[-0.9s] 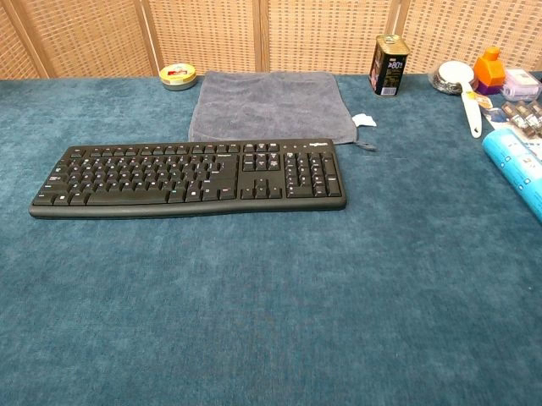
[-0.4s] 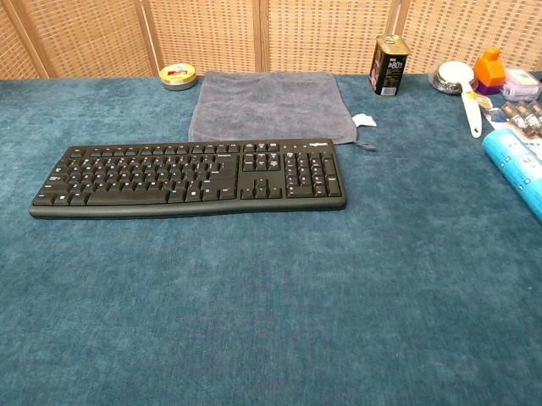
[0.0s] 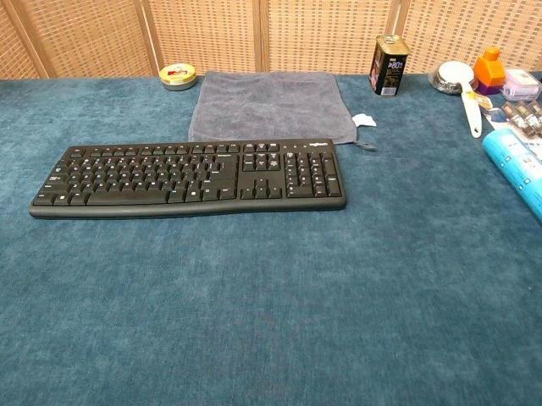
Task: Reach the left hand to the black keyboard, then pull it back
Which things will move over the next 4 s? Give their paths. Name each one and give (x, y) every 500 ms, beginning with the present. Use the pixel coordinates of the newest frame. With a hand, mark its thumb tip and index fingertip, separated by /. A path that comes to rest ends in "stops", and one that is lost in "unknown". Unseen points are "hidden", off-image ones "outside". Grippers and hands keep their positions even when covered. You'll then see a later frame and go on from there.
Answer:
left robot hand: outside outside outside (21, 153)/(45, 156) (36, 158)/(57, 162) (60, 169)/(73, 176) (63, 173)/(75, 178) (42, 137)/(64, 142) outside

